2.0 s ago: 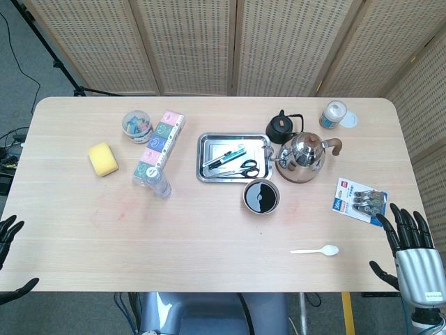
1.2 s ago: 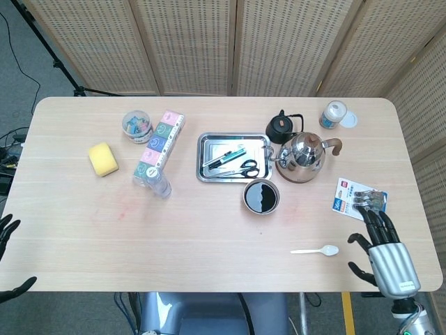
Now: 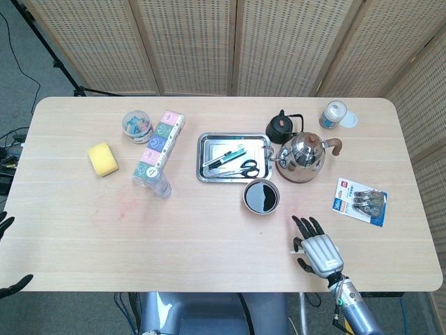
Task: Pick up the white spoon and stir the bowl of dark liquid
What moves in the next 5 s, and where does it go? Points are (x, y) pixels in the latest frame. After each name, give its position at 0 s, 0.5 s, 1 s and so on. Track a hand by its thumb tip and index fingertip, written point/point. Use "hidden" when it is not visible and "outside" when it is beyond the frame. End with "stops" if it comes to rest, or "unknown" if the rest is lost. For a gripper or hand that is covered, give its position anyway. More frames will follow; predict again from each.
white plastic spoon: (317, 251) (317, 251) (317, 251) (317, 251) (317, 250) (314, 246) (309, 245) (292, 236) (265, 218) (248, 206) (245, 195)
left robot hand: (32, 276)/(14, 218) (31, 275)/(13, 217) (31, 275)/(12, 217) (31, 274)/(12, 216) (31, 274)/(11, 216) (31, 274)/(11, 216) (32, 274)/(12, 216) (32, 274)/(13, 216) (32, 274)/(13, 215) (29, 272)/(9, 213) (27, 269)/(7, 210)
right robot hand: (298, 259)/(296, 251) (300, 258)/(298, 249) (298, 256)/(296, 249) (296, 256)/(294, 249) (295, 255)/(294, 249) (294, 254)/(293, 249) (290, 252)/(289, 247) (275, 241)/(274, 236) (249, 222)/(248, 217) (232, 207)/(231, 202) (229, 195)/(229, 191)

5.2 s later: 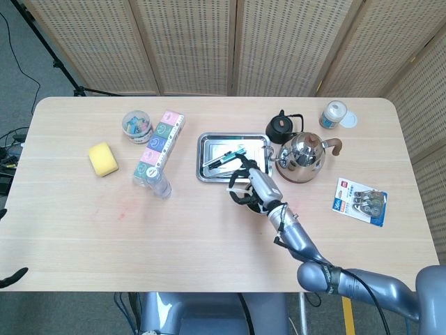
white plastic spoon: (246, 192) (251, 194) (253, 193) (259, 192) (256, 195) (258, 195) (260, 197) (259, 198) (265, 193) (260, 201) (268, 189)
left robot hand: (27, 269)/(6, 209) (30, 268)/(10, 209) (32, 267)/(13, 208) (36, 267)/(18, 209) (35, 267)/(18, 209) (35, 268)/(18, 209) (36, 269)/(20, 210) (38, 269)/(22, 211) (38, 269)/(23, 211) (40, 269)/(26, 211) (37, 269)/(21, 210)
right robot hand: (231, 192)/(230, 187) (237, 191)/(236, 187) (239, 190)/(239, 185) (246, 188)/(246, 184) (243, 193)/(243, 189) (246, 192)/(246, 188) (249, 194)/(249, 189) (247, 196)/(246, 191) (255, 191)/(255, 185) (249, 199)/(249, 194) (258, 186)/(257, 180)

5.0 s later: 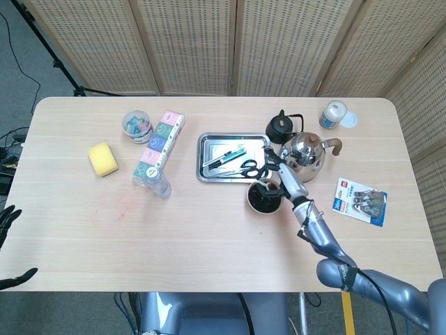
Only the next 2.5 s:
white plastic spoon: (268, 188) (270, 199) (261, 199) (271, 197) (264, 202) (259, 204)
left robot hand: (37, 269)/(21, 210) (41, 271)/(28, 213) (39, 270)/(24, 211) (40, 270)/(25, 212) (42, 271)/(28, 213) (43, 273)/(30, 215)
right robot hand: (259, 185)/(258, 179) (263, 197)/(262, 192) (252, 197)/(251, 192) (264, 194)/(263, 188) (266, 204)/(263, 179) (287, 215)/(284, 176)

